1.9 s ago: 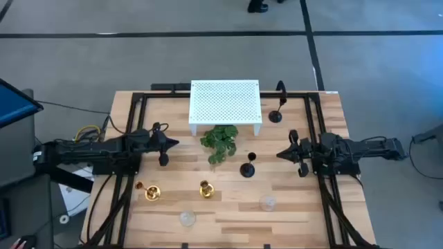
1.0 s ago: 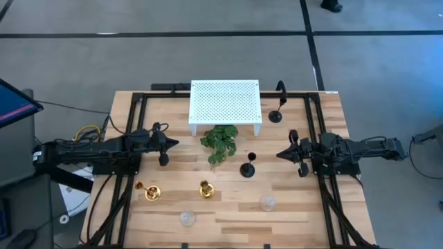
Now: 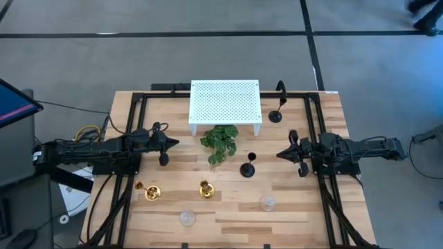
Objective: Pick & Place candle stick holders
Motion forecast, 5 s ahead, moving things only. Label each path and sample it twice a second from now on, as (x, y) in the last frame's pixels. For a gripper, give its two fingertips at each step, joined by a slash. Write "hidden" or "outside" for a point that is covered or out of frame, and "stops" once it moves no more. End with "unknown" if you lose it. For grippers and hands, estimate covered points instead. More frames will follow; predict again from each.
robot's right gripper: (276, 156)/(276, 156) (277, 156)/(277, 156) (277, 156)/(277, 156) (277, 156)/(277, 156) (276, 154)/(276, 154) (277, 148)/(277, 148) (290, 125)/(290, 125) (284, 126)/(284, 126) (283, 123)/(283, 123) (279, 119)/(279, 119) (276, 118)/(276, 118)

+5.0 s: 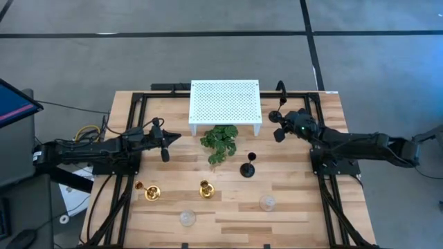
robot's right gripper: (276, 118)/(276, 118) (273, 120)/(281, 114) (274, 110)/(282, 106) (277, 105)/(282, 103) (278, 105)/(278, 105) (276, 115)/(277, 114) (272, 120)/(275, 117) (273, 118)/(281, 111) (272, 111)/(280, 104) (271, 109)/(277, 104) (275, 109)/(275, 109)

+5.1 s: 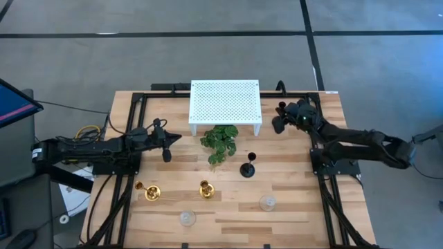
black candlestick holder: (279, 115) (281, 102) (272, 94) (261, 89) (255, 82) (250, 77) (247, 80) stops
robot's right gripper: (275, 108)/(275, 108) (281, 93)/(281, 93) (266, 88)/(266, 88) (249, 81)/(249, 81) (243, 69)/(243, 69) (244, 70)/(244, 70) (243, 73)/(243, 73) (236, 75)/(236, 75) (241, 73)/(241, 73) (240, 74)/(240, 74) (239, 76)/(240, 75)

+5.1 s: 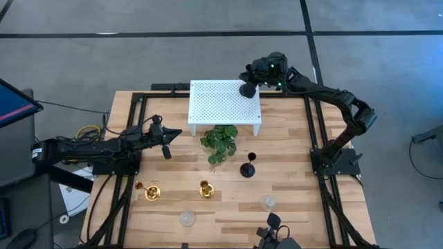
robot's right gripper: (239, 77)/(240, 75) (243, 83)/(247, 75) (268, 93)/(271, 86) (290, 113)/(290, 112) (288, 130)/(288, 130) (286, 144)/(286, 144) (274, 153)/(274, 153) (268, 159)/(268, 159) (267, 155)/(267, 155) (263, 161)/(261, 152) (256, 164)/(253, 156)

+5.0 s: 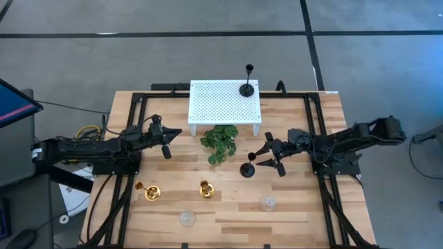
black candlestick holder: (248, 166) (248, 166) (249, 165) (250, 162) (247, 152) (245, 128) (249, 106) (249, 98) stops
robot's right gripper: (256, 164)/(253, 156) (248, 167)/(245, 159) (246, 166)/(245, 165) (248, 160)/(248, 160) (243, 151)/(243, 151) (241, 125)/(241, 125) (246, 101)/(246, 101) (247, 92)/(247, 92) (246, 94)/(247, 92) (245, 96)/(247, 90) (260, 103)/(262, 94)

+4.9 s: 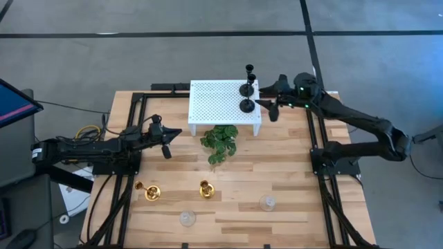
robot's left gripper: (182, 129)/(182, 130) (182, 129)/(182, 130) (182, 129)/(182, 130) (182, 129)/(182, 130) (183, 133)/(183, 134) (184, 141)/(184, 141) (185, 145)/(185, 145) (185, 146)/(185, 146) (185, 160)/(185, 160) (197, 171)/(197, 171) (198, 171)/(198, 171)
robot's right gripper: (255, 101)/(258, 91) (275, 117)/(276, 115) (273, 133)/(273, 133) (273, 137)/(273, 137) stops

